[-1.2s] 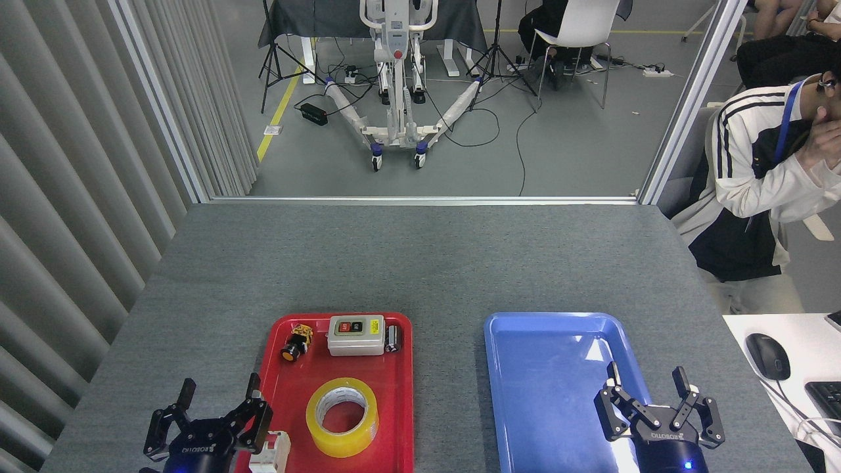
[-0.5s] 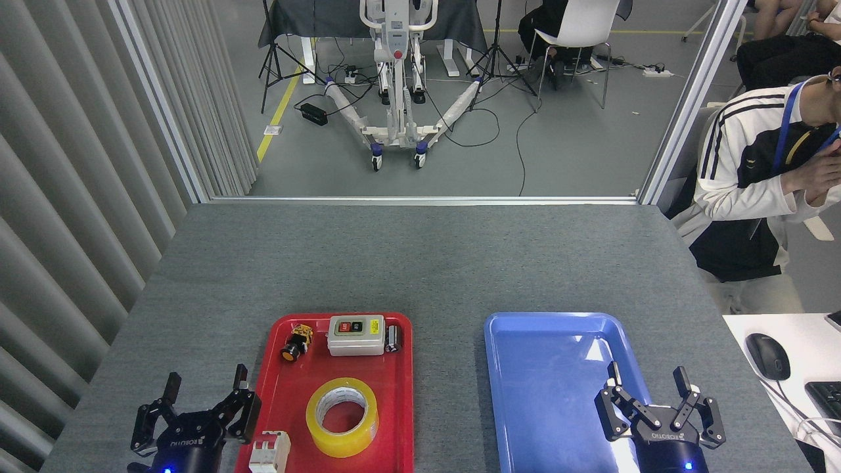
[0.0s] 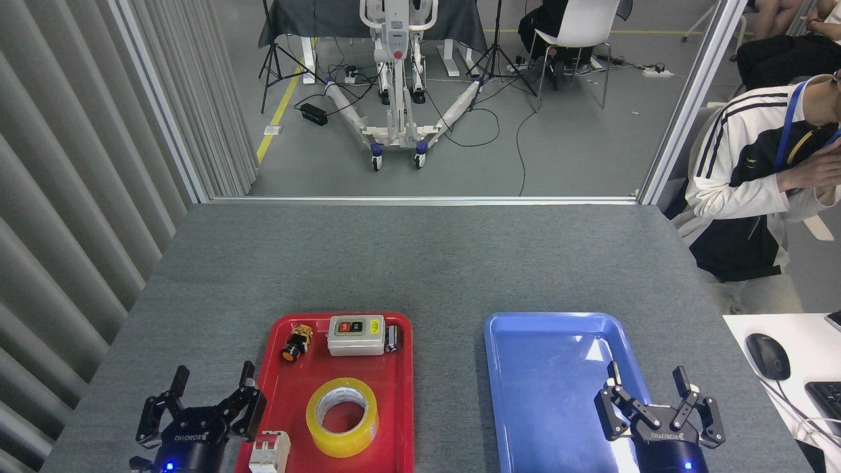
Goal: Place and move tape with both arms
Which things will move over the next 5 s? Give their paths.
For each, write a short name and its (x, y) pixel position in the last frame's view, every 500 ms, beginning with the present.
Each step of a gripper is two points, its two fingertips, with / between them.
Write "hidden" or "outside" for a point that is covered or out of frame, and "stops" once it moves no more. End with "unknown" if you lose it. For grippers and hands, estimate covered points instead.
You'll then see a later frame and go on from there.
yellow tape roll: (342, 417) (342, 417) (342, 417) (342, 417) (342, 417) (342, 417) (368, 396) (445, 347) (498, 357) (508, 374) (507, 376)
robot's left gripper: (182, 366)/(244, 360) (195, 367)/(256, 363) (244, 362)/(298, 364) (279, 375)/(330, 386) (289, 380)/(331, 397) (307, 395)/(321, 401) (333, 403)/(333, 403) (438, 322)/(438, 322) (478, 338)/(478, 338) (489, 354)/(489, 354) (488, 355)/(488, 355)
robot's right gripper: (677, 368)/(615, 364) (677, 368)/(615, 363) (678, 369)/(615, 364) (682, 369)/(619, 363) (682, 369)/(619, 364) (680, 370)/(617, 365) (679, 371)/(616, 365) (680, 370)/(618, 365) (682, 370)/(620, 365) (687, 371)/(624, 365) (609, 360)/(566, 399)

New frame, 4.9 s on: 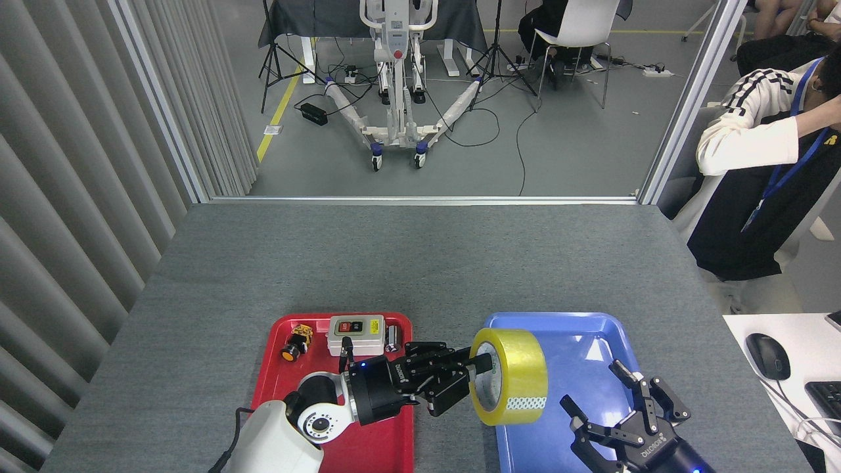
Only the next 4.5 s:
yellow tape roll: (507, 376) (507, 376) (513, 384) (519, 395) (537, 389) (570, 371) (600, 373) (581, 402) stops
robot's left gripper: (488, 355)/(488, 355) (488, 356)/(488, 356) (493, 363)/(493, 363) (498, 371)/(501, 375) (462, 336)/(485, 367) (301, 299)/(330, 306) (210, 329)/(272, 335) (244, 336)/(299, 342) (248, 339)/(302, 344) (243, 346)/(297, 349)
robot's right gripper: (610, 363)/(564, 397) (600, 357)/(561, 406) (557, 380)/(526, 440) (507, 415)/(497, 437) (503, 425)/(503, 426) (530, 399)/(530, 399) (574, 381)/(574, 382) (599, 399)/(565, 420) (608, 375)/(562, 397) (640, 335)/(585, 335)

